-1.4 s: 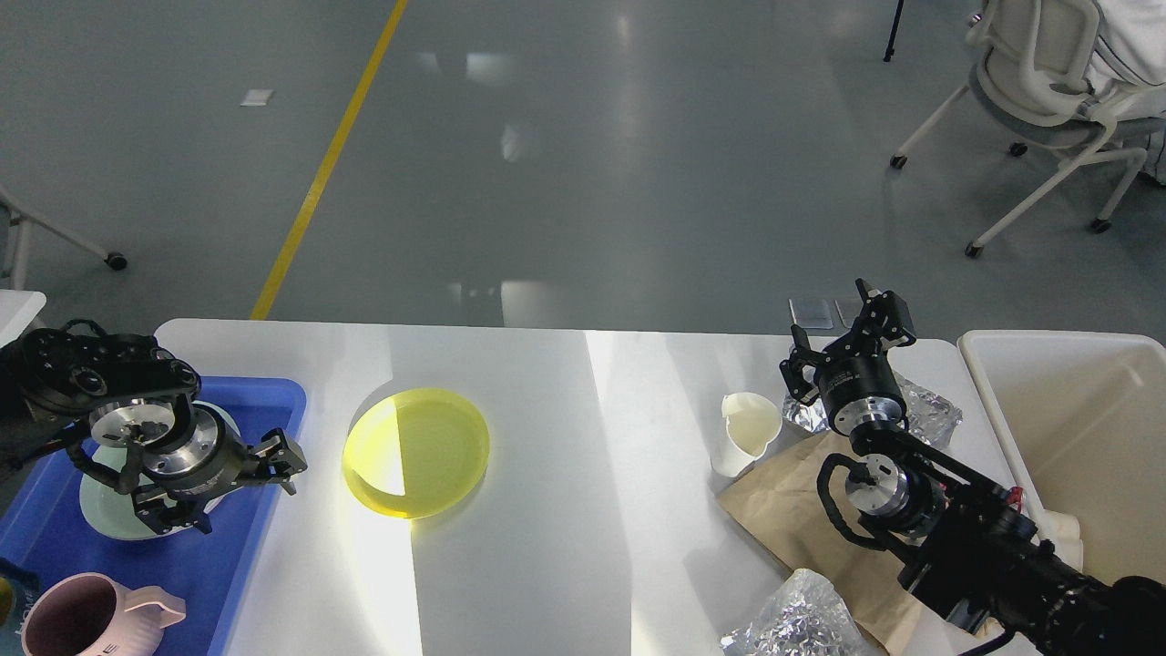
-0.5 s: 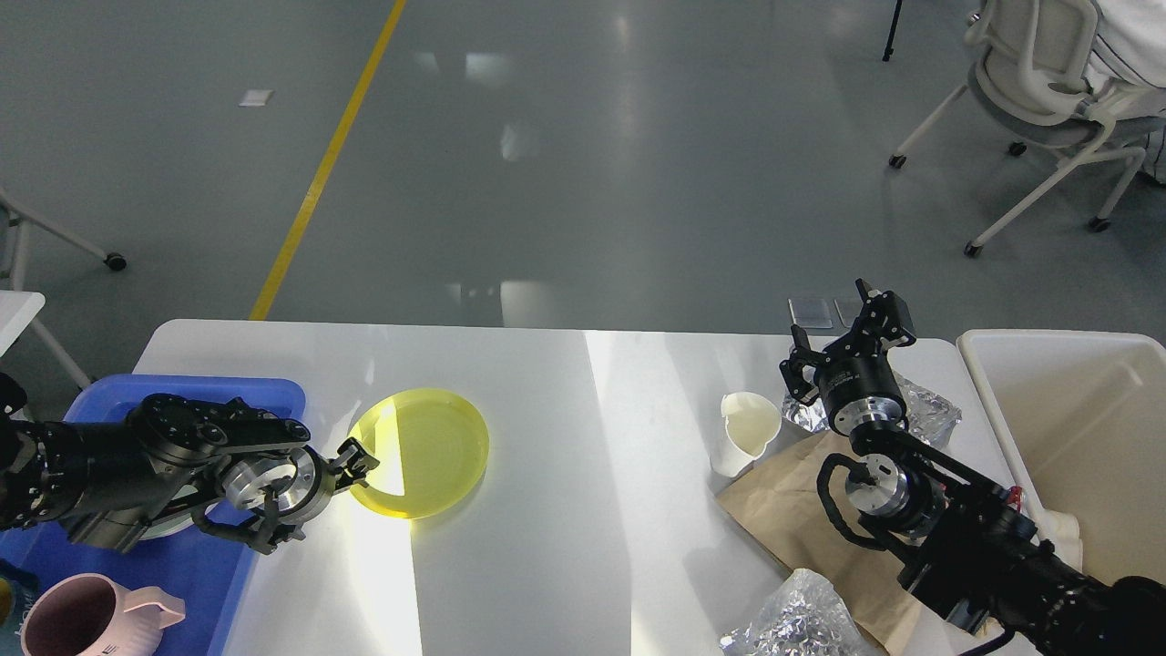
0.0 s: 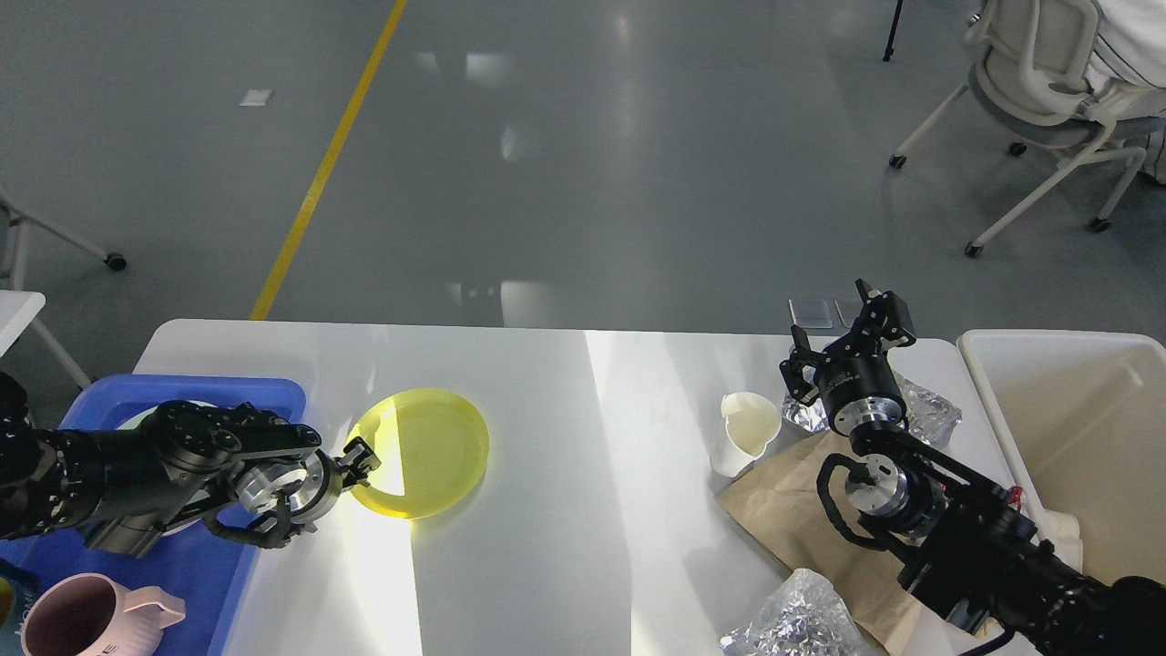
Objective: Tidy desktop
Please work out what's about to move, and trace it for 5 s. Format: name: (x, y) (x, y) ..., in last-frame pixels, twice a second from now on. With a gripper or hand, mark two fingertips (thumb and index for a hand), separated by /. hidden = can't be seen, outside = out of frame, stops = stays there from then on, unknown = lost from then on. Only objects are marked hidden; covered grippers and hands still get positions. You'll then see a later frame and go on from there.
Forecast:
yellow plate: (417, 452) (417, 452) (417, 452) (419, 452) (426, 457) (433, 462) (360, 412) (230, 353) (147, 385) (122, 432) (152, 450)
robot's left gripper: (351, 487)/(313, 519) (356, 497)/(332, 518) (353, 496)/(344, 504) (358, 489)/(349, 497) (354, 496)/(354, 496) (366, 505)/(366, 505) (281, 461)/(281, 461) (147, 272)/(147, 272) (28, 419)/(28, 419) (8, 465)/(7, 466) (51, 488)/(50, 489)

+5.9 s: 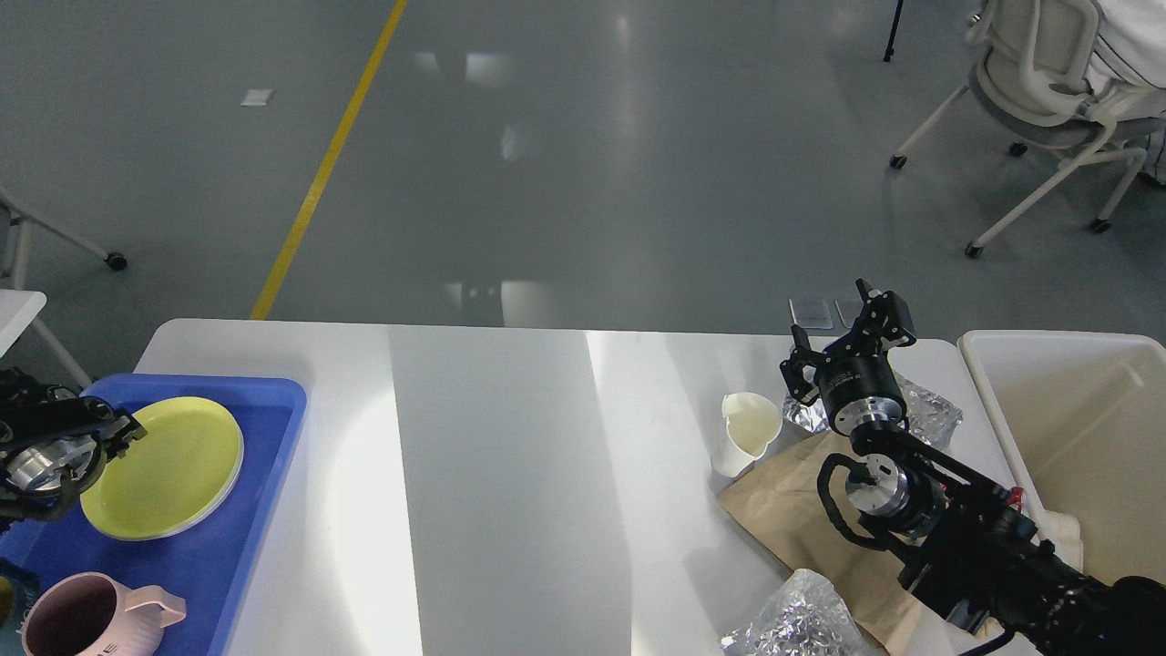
robot's left gripper: (98, 463)/(16, 518) (131, 337)/(74, 401) (267, 252)/(229, 313) (344, 213)/(342, 285) (347, 218)/(383, 279) (297, 216)/(351, 266) (305, 224)/(359, 274) (343, 242)/(396, 292) (358, 260)/(411, 309) stops

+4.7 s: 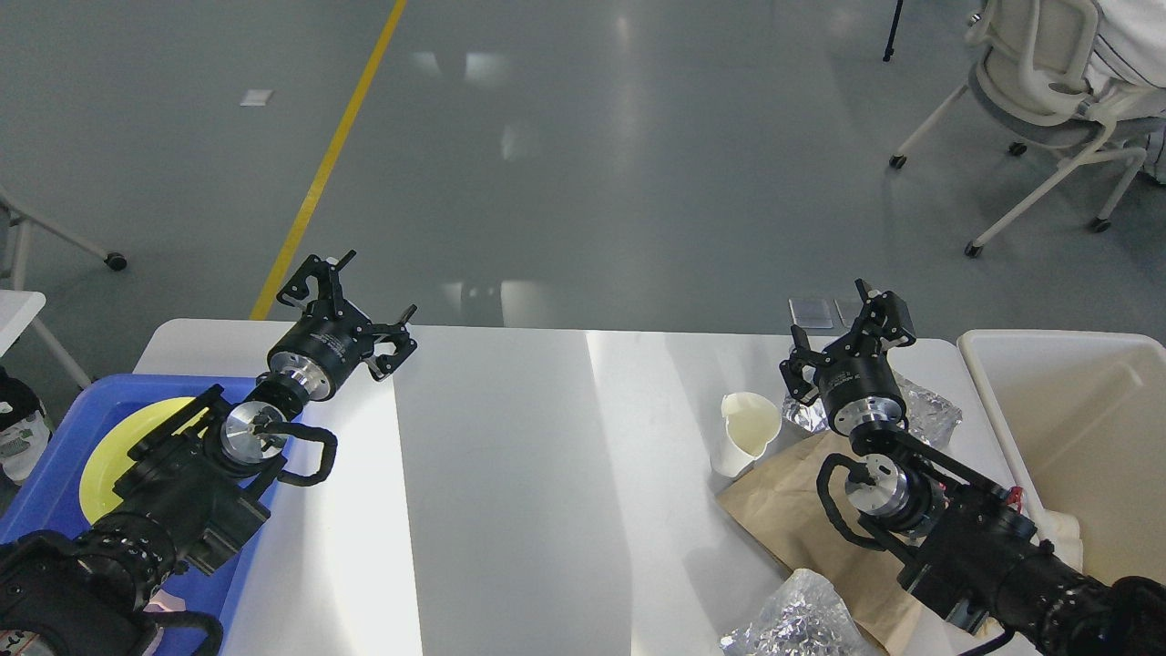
human hand: outside outside outside outside (95, 266)/(95, 288) (83, 269)/(81, 290) (71, 271)/(67, 291) outside outside (5, 213)/(4, 235) (7, 211)/(3, 231)
robot's right gripper: (853, 278)/(795, 321) (854, 278)/(796, 320) (826, 245)/(774, 294) (874, 65)/(855, 136) (879, 121)/(922, 166) (883, 157)/(939, 198) (794, 368)/(878, 395) (831, 409)/(928, 423) (835, 385)/(929, 412) (823, 359)/(912, 383) (831, 417)/(916, 442)

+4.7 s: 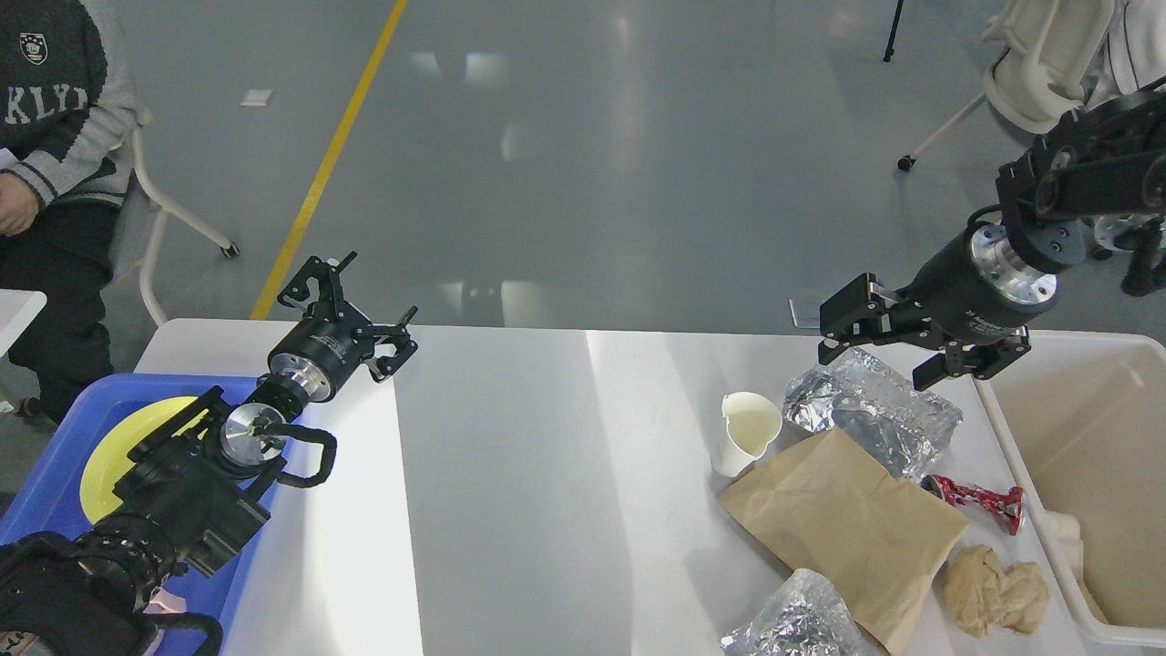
brown paper bag: (845, 530) (845, 530) (845, 530) (845, 530) (844, 531) (840, 532) (834, 461) (815, 364) (801, 274) (920, 288) (1107, 319)
robot's right gripper: (823, 360)/(910, 382) (840, 458)/(922, 491) (885, 524)/(970, 563) (878, 549)/(951, 593) (891, 582)/(891, 582) (893, 577)/(893, 577) (919, 536)/(919, 536) (951, 432)/(951, 432) (905, 291)/(905, 291) (1009, 295)/(1009, 295) outside

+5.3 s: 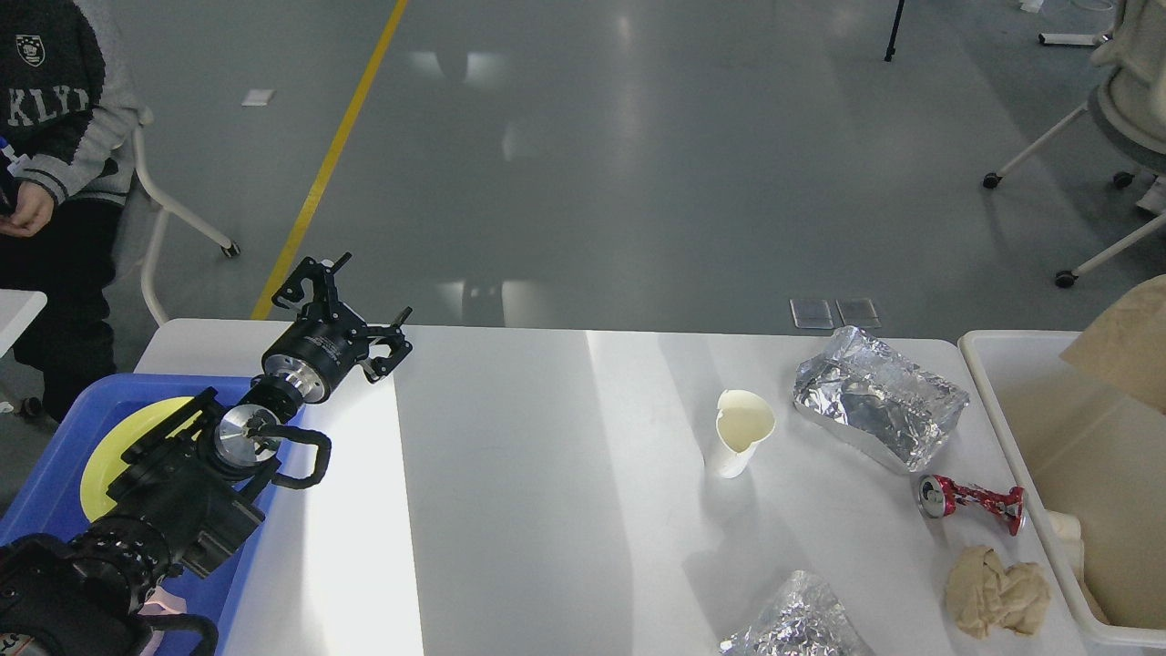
brown paper bag: (1164, 350) (1164, 365) (1102, 483) (1081, 524) stops
robot's right gripper: outside outside outside outside (1106, 219)/outside (850, 341)/(938, 382) (841, 380)/(932, 417) (926, 432)/(993, 492) (957, 466)/(995, 539) (971, 468)/(995, 540) (963, 468)/(973, 521)

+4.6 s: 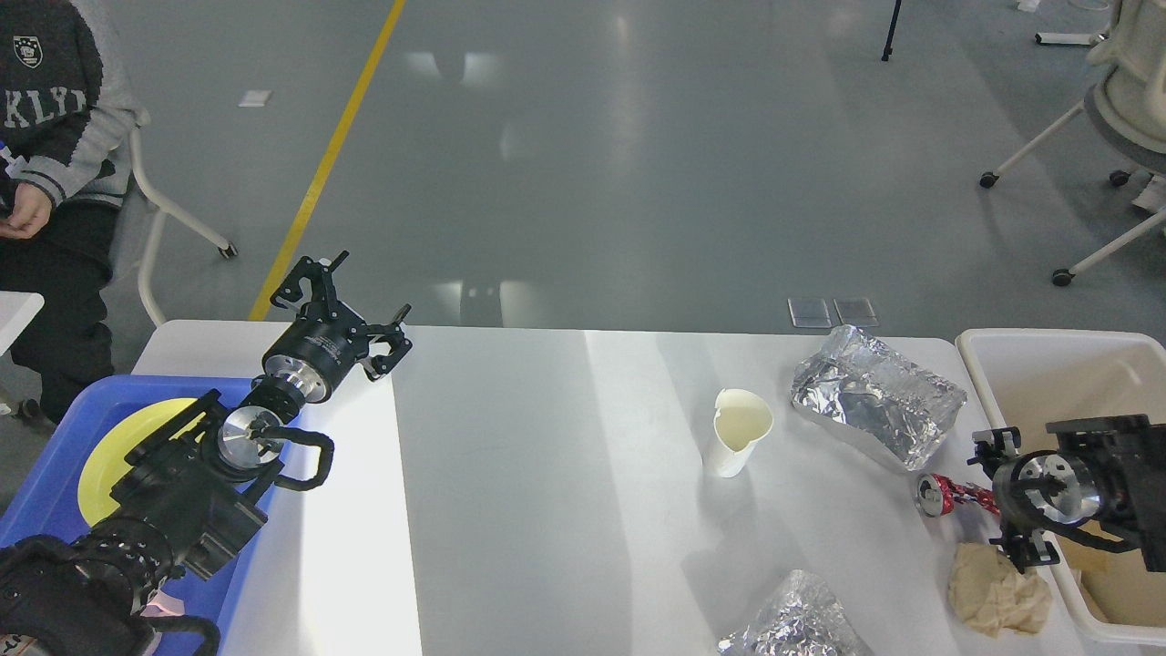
crushed red can: (971, 501) (970, 500) (969, 499) (968, 471) (987, 277) (913, 302) (971, 369) (1103, 411) (1127, 488) hidden hidden
human hand: (11, 219)/(2, 231) (11, 219)/(2, 231) (11, 219)/(2, 231) (11, 219)/(2, 231) (11, 219)/(2, 231) (11, 219)/(2, 231) (11, 219)/(2, 231) (11, 219)/(2, 231) (11, 219)/(2, 231) (16, 225)/(8, 239) (23, 241)/(19, 257)
robot's right gripper: (977, 469)/(1000, 539) (965, 470)/(974, 519) (963, 496)/(963, 496) (966, 487)/(966, 487) (1028, 299)/(1028, 299) (832, 391)/(832, 391) (952, 344)/(952, 344) (1140, 423)/(1140, 423) (1134, 445)/outside (1128, 437)/outside (969, 213)/(1043, 253)

